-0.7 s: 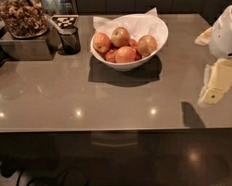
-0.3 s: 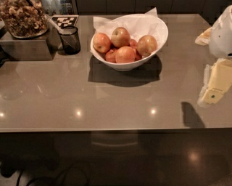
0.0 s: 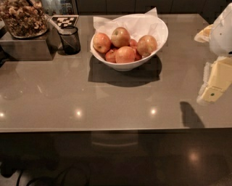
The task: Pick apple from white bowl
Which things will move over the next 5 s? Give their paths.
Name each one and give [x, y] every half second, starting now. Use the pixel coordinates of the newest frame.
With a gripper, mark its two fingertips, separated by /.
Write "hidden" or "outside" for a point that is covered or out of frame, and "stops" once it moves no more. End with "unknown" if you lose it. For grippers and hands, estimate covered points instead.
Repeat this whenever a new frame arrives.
robot gripper: [201, 102]/[196, 39] [197, 77]/[203, 21] [192, 62]/[203, 11] [186, 52]/[200, 5] [180, 47]/[193, 6] [172, 45]/[184, 11] [165, 43]/[175, 15] [153, 42]/[163, 12] [145, 42]/[154, 13] [140, 43]/[148, 14] [139, 46]/[148, 18]

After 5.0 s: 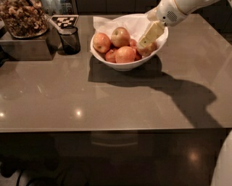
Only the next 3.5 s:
red-green apple: [147, 45] [147, 45] [147, 45] [147, 45] [147, 45] [147, 45] [149, 42] [152, 39]
robot gripper: [139, 46]/[148, 18] [138, 49]/[147, 22] [139, 54]/[148, 28] [141, 57]/[150, 33] [142, 57]/[150, 35] [142, 56]/[149, 40] [144, 53]/[151, 37] [146, 49]/[153, 33]

